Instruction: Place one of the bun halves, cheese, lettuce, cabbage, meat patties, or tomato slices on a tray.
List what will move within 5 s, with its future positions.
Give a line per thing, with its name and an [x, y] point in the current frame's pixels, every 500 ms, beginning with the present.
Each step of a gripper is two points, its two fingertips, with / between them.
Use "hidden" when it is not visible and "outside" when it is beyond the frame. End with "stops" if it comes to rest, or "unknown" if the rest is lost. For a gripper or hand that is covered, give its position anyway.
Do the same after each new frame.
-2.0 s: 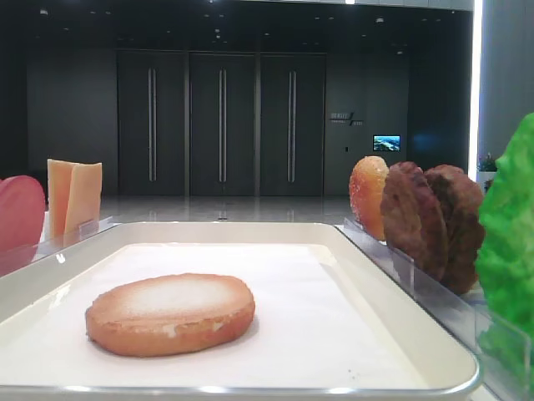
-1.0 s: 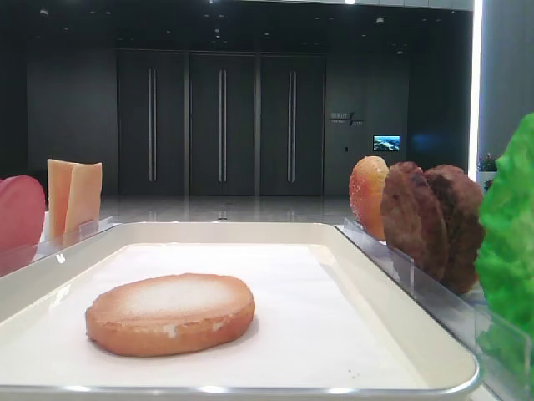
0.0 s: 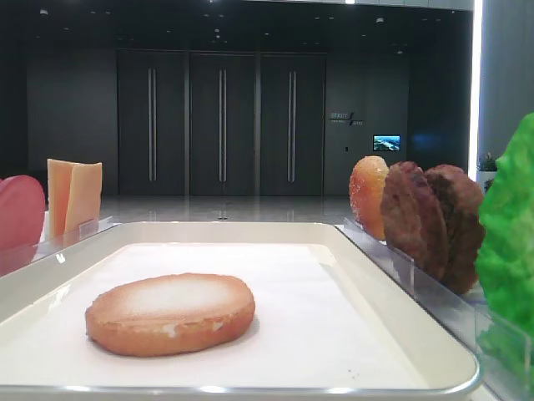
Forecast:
green lettuce leaf: [524, 234] [524, 234] [524, 234] [524, 234] [524, 234] [524, 234] [524, 234] [524, 234] [524, 234] [522, 230] [503, 187]
robot's right gripper: outside outside outside outside outside [520, 86]/outside [510, 117]/outside [515, 119]/outside [532, 132]/outside outside outside

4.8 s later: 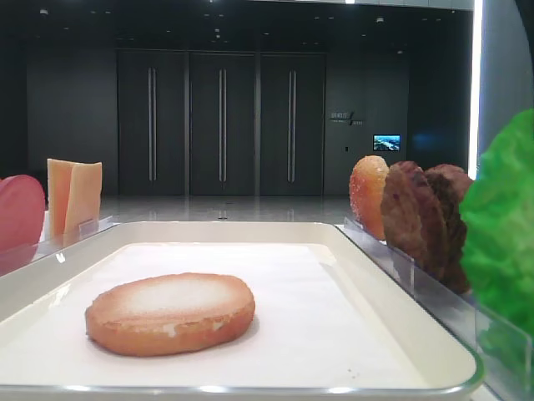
green lettuce leaf: [519, 224] [479, 132] [416, 69] [279, 96] [141, 123] [113, 152] [106, 182] [90, 217] [104, 225] [135, 214] [140, 221]
robot's right gripper: outside outside outside outside [172, 13]/[175, 18] [167, 120]/[170, 124] [175, 131]/[178, 136] [159, 172]/[162, 175] [137, 141]/[140, 145] [187, 145]/[189, 148] [194, 157]/[196, 160]

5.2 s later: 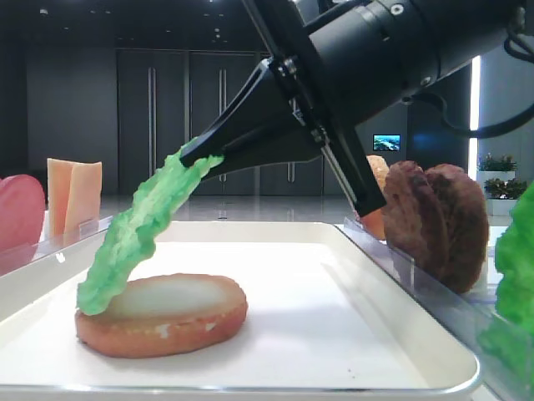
green lettuce leaf: [143, 223] [143, 222] [143, 229] [141, 240] [140, 240] [136, 235] [131, 231] [113, 227] [104, 226] [103, 224] [89, 198]
flat bottom bun half: [162, 316] [161, 316] [154, 317] [145, 320] [143, 321] [143, 322] [143, 322] [141, 322] stops
robot's right gripper: [195, 161]/[198, 164] [195, 157]/[197, 160] [196, 158]/[198, 162] [202, 173]/[204, 176] [199, 170]/[201, 173] [197, 167]/[199, 170] [190, 158]/[192, 161] [175, 154]/[178, 158] [163, 150]/[165, 154] [161, 148]/[163, 151] [156, 125]/[159, 129]

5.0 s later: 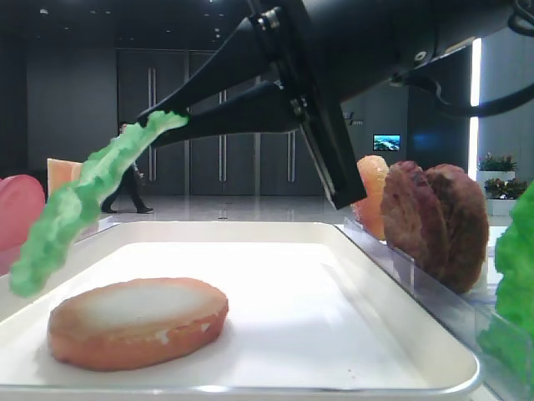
green lettuce leaf: [90, 197] [82, 207] [72, 236] [86, 240] [91, 242] [104, 257] [119, 275] [130, 290] [130, 296] [130, 301] [130, 301]
robot's right gripper: [157, 125]/[159, 129] [144, 127]/[146, 131] [138, 159]/[140, 163] [151, 168]/[153, 172] [153, 167]/[156, 171] [159, 174]/[168, 187] [161, 175]/[186, 208] [166, 186]/[211, 235] [185, 176]/[231, 219] [206, 102]/[252, 147] [368, 42]/[409, 76]

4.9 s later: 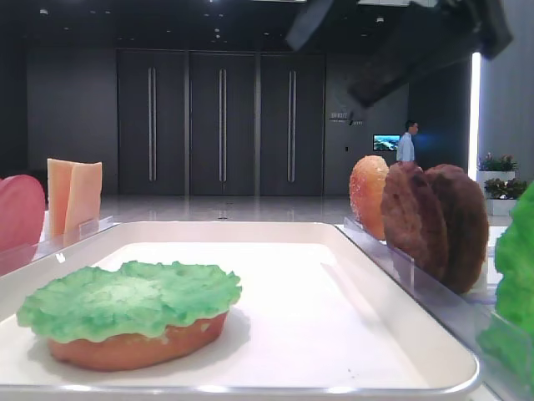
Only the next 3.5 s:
robot's right gripper: [310, 50]/[352, 88] outside outside stops

